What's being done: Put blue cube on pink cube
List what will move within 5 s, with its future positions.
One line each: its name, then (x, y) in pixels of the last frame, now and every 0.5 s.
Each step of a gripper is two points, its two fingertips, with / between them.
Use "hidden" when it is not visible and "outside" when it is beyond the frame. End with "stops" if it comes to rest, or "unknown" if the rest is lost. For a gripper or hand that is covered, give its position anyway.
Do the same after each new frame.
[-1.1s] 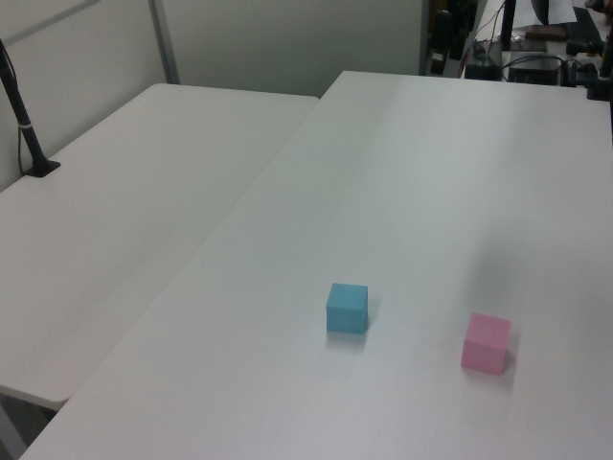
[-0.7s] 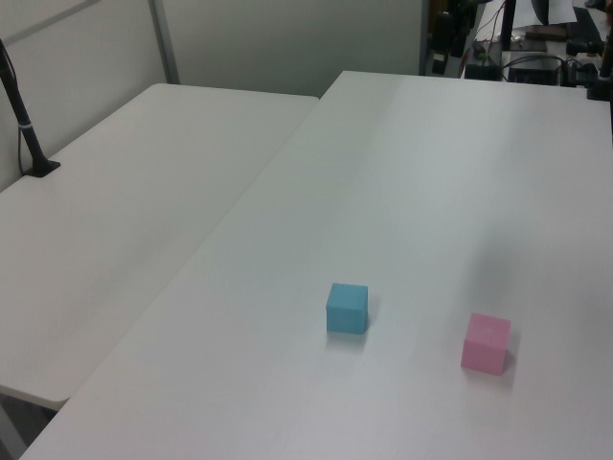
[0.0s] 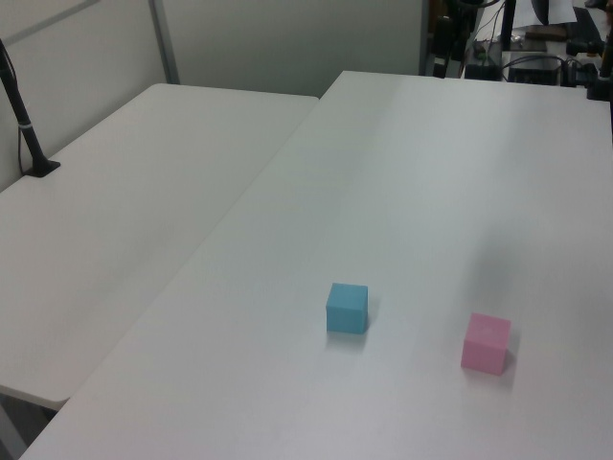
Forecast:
gripper: (456, 63)/(439, 79) (456, 63)/(439, 79) (455, 64)/(439, 81) (455, 66)/(439, 83) (459, 73)/(444, 90) (464, 84)/(451, 103) (461, 108)/(450, 126) (427, 162)/(408, 182) (388, 210)/(369, 237) (377, 249)/(361, 283) (372, 270)/(356, 305)

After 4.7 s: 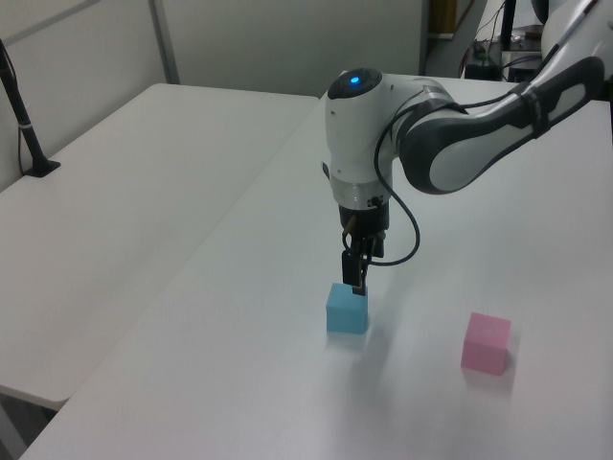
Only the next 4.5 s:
blue cube: (347, 309) (346, 309) (346, 310) (334, 313) (328, 313) stops
gripper: (377, 258)/(360, 292) (368, 275)/(352, 310) (367, 287)/(351, 323) (364, 313)/(358, 328) (358, 318)/(358, 318) (351, 304)/(351, 305) (392, 203)/(374, 228) (439, 104)/(411, 129) (485, 39)/(466, 55) (488, 39)/(478, 53)

